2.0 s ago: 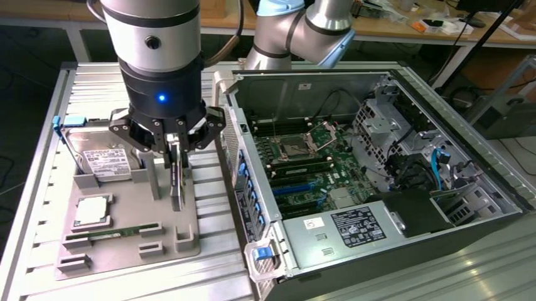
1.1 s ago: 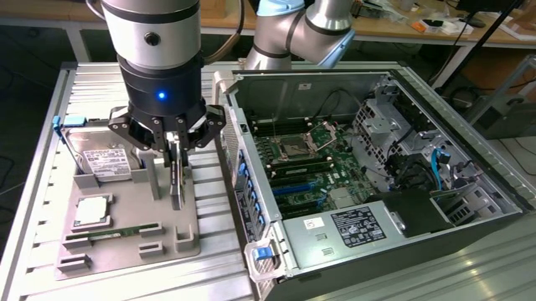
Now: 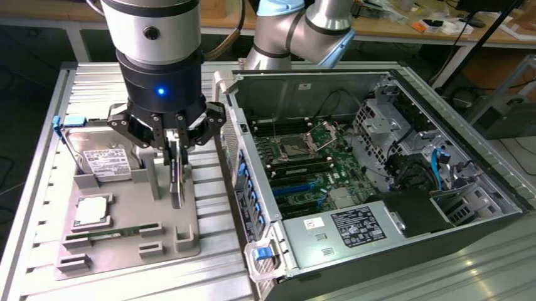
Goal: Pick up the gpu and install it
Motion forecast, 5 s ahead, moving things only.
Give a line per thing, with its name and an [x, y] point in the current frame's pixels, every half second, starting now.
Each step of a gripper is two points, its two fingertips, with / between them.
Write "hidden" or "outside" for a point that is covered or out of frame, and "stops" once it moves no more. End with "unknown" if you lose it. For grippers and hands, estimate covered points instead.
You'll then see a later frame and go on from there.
graphics card: [176, 168] [176, 166] [176, 165] [176, 164] [176, 162] [175, 161] [175, 160] stops
gripper: [183, 158]/[170, 159] [183, 157]/[170, 158] [183, 156]/[170, 157] [183, 155]/[169, 155] [182, 153]/[169, 154] [182, 152]/[169, 153] [182, 151]/[169, 152] [182, 150]/[169, 151] stops

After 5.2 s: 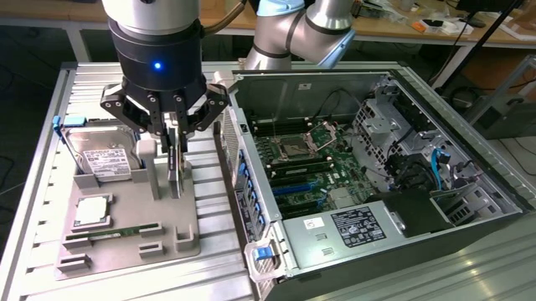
graphics card: [175, 156] [175, 154] [174, 153] [174, 152] [174, 151] [174, 149] [174, 148] [174, 146] [174, 144] stops
gripper: [182, 146]/[168, 147] [182, 145]/[168, 146] [182, 144]/[168, 145] [182, 143]/[168, 144] [182, 142]/[168, 142] [181, 140]/[167, 141] [181, 139]/[167, 139] [181, 137]/[167, 138] [181, 135]/[167, 136] stops

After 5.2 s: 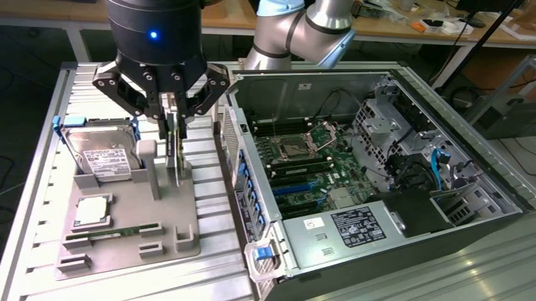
graphics card: [173, 140] [173, 137] [173, 133] [173, 129] [173, 125] [176, 124] [180, 124] [185, 123] [191, 123] [196, 122] [200, 122]
gripper: [181, 132]/[166, 132] [180, 124]/[165, 125] [180, 119]/[165, 119] [180, 117]/[164, 118] [181, 117]/[166, 118] [185, 117]/[170, 117] [189, 117]/[174, 117] [193, 116]/[178, 117] [198, 116]/[183, 117] [203, 116]/[188, 116] [207, 116]/[192, 116]

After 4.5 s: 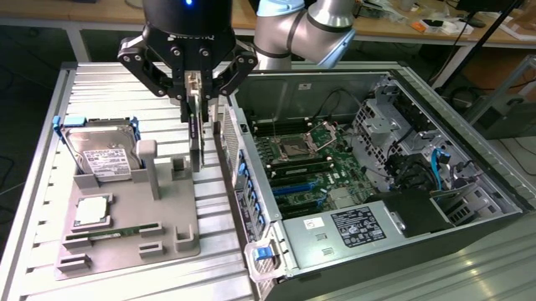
graphics card: [196, 122] [200, 122] [204, 122] [208, 121] [212, 121] [216, 121] [220, 121] [224, 120] [225, 120] [227, 120] [230, 120]
gripper: [203, 116]/[188, 116] [207, 116]/[192, 116] [211, 115]/[196, 116] [214, 115]/[200, 115] [218, 115]/[204, 115] [221, 115]/[207, 115] [225, 114]/[211, 115] [228, 114]/[215, 114] [229, 114]/[215, 114] [230, 114]/[217, 114] [234, 114]/[220, 114]

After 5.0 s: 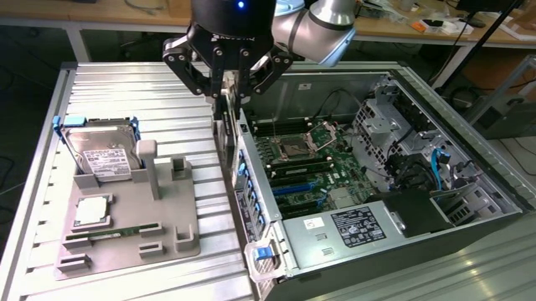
graphics card: [230, 120] [236, 120] [240, 119] [243, 119] [245, 119] [245, 119] [249, 118] [252, 118] [256, 118] [260, 118] [265, 117]
gripper: [234, 114]/[220, 114] [238, 113]/[224, 114] [244, 113]/[230, 113] [247, 113]/[234, 113] [247, 113]/[234, 113] [248, 113]/[234, 113] [250, 113]/[237, 113] [254, 112]/[241, 113] [259, 112]/[246, 112] [263, 112]/[250, 112] [268, 111]/[256, 112]

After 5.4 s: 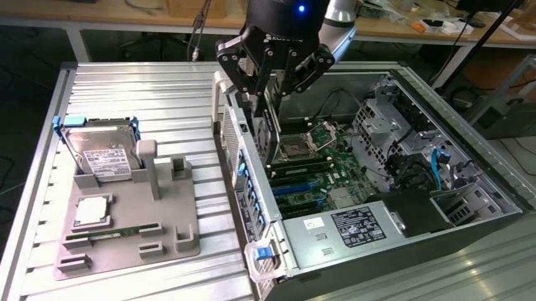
graphics card: [269, 117] [273, 117] [278, 116] [282, 116] [287, 116] [291, 116] [296, 115] [301, 115] [306, 115] [310, 115] [313, 115]
gripper: [272, 111]/[259, 111] [276, 111]/[264, 111] [281, 110]/[269, 111] [285, 110]/[273, 110] [289, 110]/[277, 110] [293, 110]/[281, 110] [298, 109]/[286, 110] [303, 109]/[291, 109] [308, 109]/[296, 109] [312, 108]/[301, 109] [316, 108]/[305, 108]

